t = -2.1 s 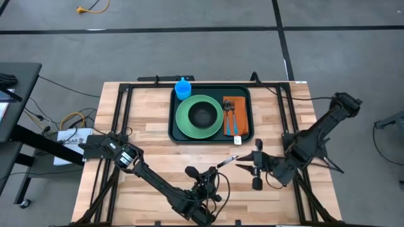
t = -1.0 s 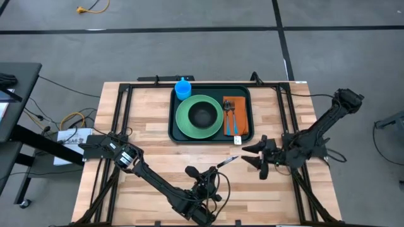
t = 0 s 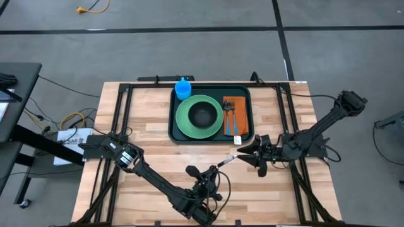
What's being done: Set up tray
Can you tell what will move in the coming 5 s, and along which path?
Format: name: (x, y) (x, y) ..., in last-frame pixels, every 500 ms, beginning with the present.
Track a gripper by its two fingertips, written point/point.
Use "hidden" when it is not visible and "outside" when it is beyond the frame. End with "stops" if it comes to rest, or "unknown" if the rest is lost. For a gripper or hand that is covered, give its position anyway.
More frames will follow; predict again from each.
knife with cream handle: (225, 162) (226, 161) (227, 159) (228, 158) (229, 158) (229, 158) (236, 150) (242, 143) (242, 138) (240, 134) (241, 131)
robot's left gripper: (216, 167)/(217, 168) (219, 164)/(220, 166) (219, 164)/(220, 165) (219, 164)/(220, 165) (219, 164)/(220, 165) (219, 164)/(221, 166) (219, 164)/(224, 170) (218, 170)/(222, 175) (222, 177)/(225, 183) (247, 196)/(246, 204) (248, 205)/(244, 215)
robot's right gripper: (238, 156)/(237, 151) (235, 156)/(235, 151) (235, 155)/(235, 152) (235, 153)/(235, 150) (235, 152)/(235, 151) (235, 153)/(235, 153) (240, 150)/(240, 150) (247, 141)/(247, 141) (248, 127)/(248, 127) (241, 122)/(241, 122) (243, 114)/(243, 114)

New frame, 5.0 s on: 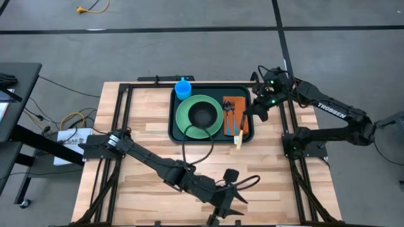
knife with cream handle: (241, 131) (241, 125) (241, 121) (242, 119) stops
robot's left gripper: (248, 205)/(244, 215) (196, 161)/(193, 170) (178, 154)/(175, 162) (169, 145)/(167, 153) (171, 146)/(169, 154) (171, 146)/(169, 154) (171, 146)/(169, 154) (171, 146)/(169, 154) (171, 146)/(169, 154) (173, 143)/(172, 150) (186, 147)/(187, 154)
robot's right gripper: (243, 114)/(243, 114) (244, 108)/(244, 108) (238, 102)/(238, 102) (239, 99)/(239, 99) (240, 100)/(240, 100) (238, 99)/(238, 99) (237, 101)/(237, 101) (237, 100)/(237, 100) (235, 98)/(237, 98) (237, 89)/(238, 89) (239, 91)/(239, 90)

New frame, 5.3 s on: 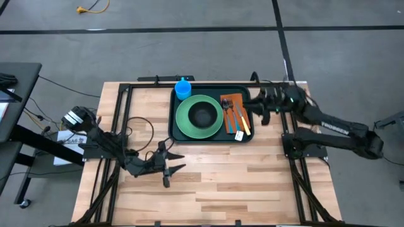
robot's left gripper: (185, 156)/(186, 163) (184, 151)/(183, 159) (160, 132)/(160, 139) (159, 136)/(159, 143) stops
robot's right gripper: (243, 105)/(242, 102) (242, 126)/(242, 123) (245, 141)/(245, 137) stops

